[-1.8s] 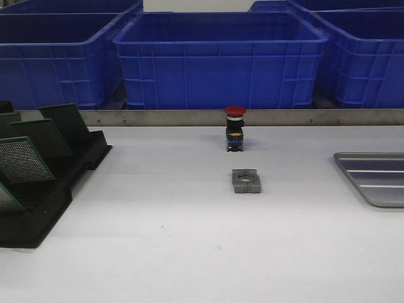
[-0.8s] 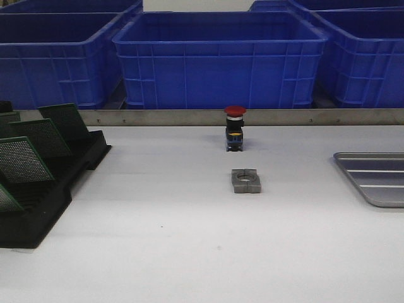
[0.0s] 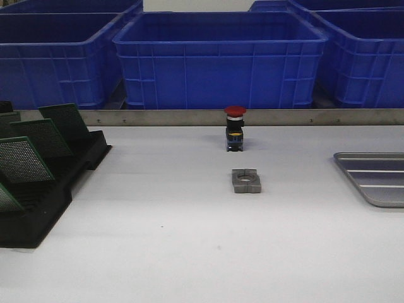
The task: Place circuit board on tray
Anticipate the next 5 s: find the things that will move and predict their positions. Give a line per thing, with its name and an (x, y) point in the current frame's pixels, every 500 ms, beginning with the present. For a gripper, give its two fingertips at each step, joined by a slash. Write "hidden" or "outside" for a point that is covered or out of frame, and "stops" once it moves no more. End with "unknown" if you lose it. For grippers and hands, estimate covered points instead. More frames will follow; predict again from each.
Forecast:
green perforated circuit board: (4, 197) (4, 197) (4, 197) (4, 196) (4, 196) (5, 183) (9, 124) (49, 75) (121, 77) (142, 108) (142, 108)
robot's left gripper: outside outside outside outside outside outside outside (28, 47)/(28, 47) (119, 86)/(119, 86) (128, 105)/(128, 105) (128, 105)/(128, 105)

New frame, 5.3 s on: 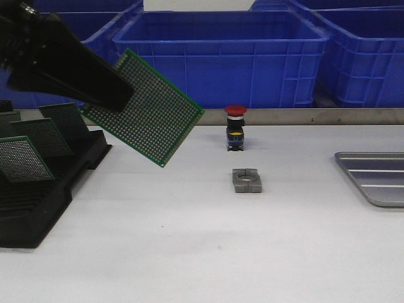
green perforated circuit board: (142, 108) (143, 108) (143, 109) (143, 109) (144, 110) (162, 110) (232, 101) (337, 102) (375, 132) (375, 160) (369, 172)
robot's left gripper: (128, 104)/(128, 104) (128, 104)/(128, 105) (128, 105)/(129, 105) (129, 105)/(129, 106) (129, 106)/(129, 106) (126, 103)/(134, 110) (111, 95)/(124, 103) (113, 90)/(128, 95) (113, 90)/(129, 94) stops
robot's right gripper: outside (339, 58)/(365, 58) (239, 33)/(251, 35) (171, 110)/(185, 104) (153, 112)/(162, 109) (155, 114)/(155, 113) (233, 102)/(233, 102) (351, 89)/(352, 89) (379, 143)/(380, 143) (370, 153)/(393, 164) (369, 127)/(401, 141)

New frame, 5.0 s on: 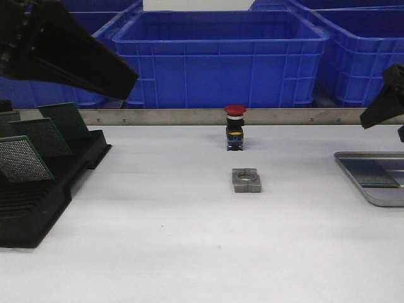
green perforated circuit board: (20, 160) (20, 160) (20, 160) (20, 160) (20, 159) (20, 158) (18, 138) (43, 91) (111, 73) (133, 78) (138, 80)
robot's left gripper: (114, 87)/(130, 91) (67, 24)/(79, 29) outside (11, 126)/outside (25, 154)/(18, 179) (24, 160)/(23, 164) (17, 132)/(17, 133) (59, 86)/(59, 87) (120, 65)/(120, 65) (146, 73)/(146, 74) (149, 74)/(149, 75)
robot's right gripper: (369, 127)/(401, 141) (373, 63)/(400, 76) (380, 36)/outside (378, 36)/(402, 50) (377, 36)/(402, 50) (377, 36)/(402, 50) (377, 36)/(402, 50) (368, 28)/(388, 42) (263, 41)/(270, 31) (195, 86)/(204, 71) (172, 101)/(185, 90)

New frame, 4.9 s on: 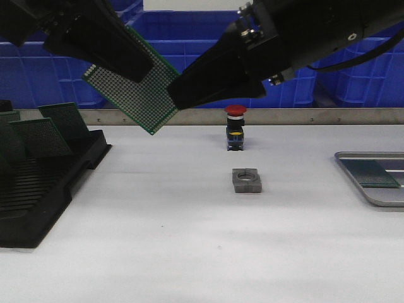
green perforated circuit board: (138, 80) (138, 80) (151, 76) (228, 73) (323, 88) (353, 129) (383, 170) (383, 175) stops
robot's left gripper: (149, 74)/(149, 75) (149, 74)/(149, 74) (148, 61)/(150, 79) (112, 13)/(120, 30) (112, 13)/(120, 29) (114, 10)/(123, 25) (114, 10)/(123, 25) (114, 10)/(123, 25) outside outside outside
robot's right gripper: (172, 96)/(185, 85) (177, 99)/(178, 97) (177, 97)/(177, 97) (248, 84)/(248, 84) (382, 90)/(382, 90) outside outside (399, 153)/outside outside outside outside

